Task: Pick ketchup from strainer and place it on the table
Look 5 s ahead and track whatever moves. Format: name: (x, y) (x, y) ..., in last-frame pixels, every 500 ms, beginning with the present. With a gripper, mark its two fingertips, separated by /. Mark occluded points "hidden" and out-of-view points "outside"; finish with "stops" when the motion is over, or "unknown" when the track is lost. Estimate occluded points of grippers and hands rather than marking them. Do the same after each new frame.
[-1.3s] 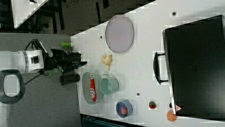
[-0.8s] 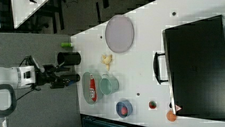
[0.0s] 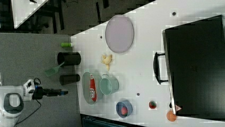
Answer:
red ketchup bottle: (93, 89) (93, 89) (93, 89) (93, 89) (93, 89) (91, 89) (84, 85) (90, 71) (102, 63) (122, 66) (129, 68)
robot gripper: (68, 92)/(62, 90) (79, 92)/(73, 90) (90, 91)/(83, 90) (92, 91)/(86, 90) (94, 91)/(90, 90) (94, 91)/(89, 91) (87, 87)/(81, 86) (92, 74)/(87, 73) (105, 67)/(99, 64) (124, 71)/(118, 67) (128, 73)/(122, 70)

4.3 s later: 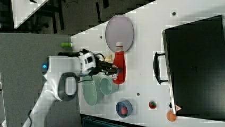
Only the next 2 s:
red ketchup bottle: (119, 65) (126, 68) (134, 70) (136, 71) (136, 71)
robot gripper: (122, 71)/(116, 66) (127, 72)/(121, 69) (131, 74)/(125, 72) (112, 73)/(106, 68) (77, 69)/(72, 58)

